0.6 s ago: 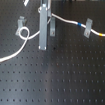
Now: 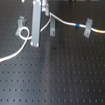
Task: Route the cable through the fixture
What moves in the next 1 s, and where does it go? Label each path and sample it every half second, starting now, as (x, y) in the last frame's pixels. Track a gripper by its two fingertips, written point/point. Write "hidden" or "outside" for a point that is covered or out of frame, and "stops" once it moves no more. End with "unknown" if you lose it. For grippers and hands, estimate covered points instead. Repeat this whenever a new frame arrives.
robot gripper: (47, 15)/(47, 12) (47, 17)/(47, 14) (46, 19)/(46, 16)

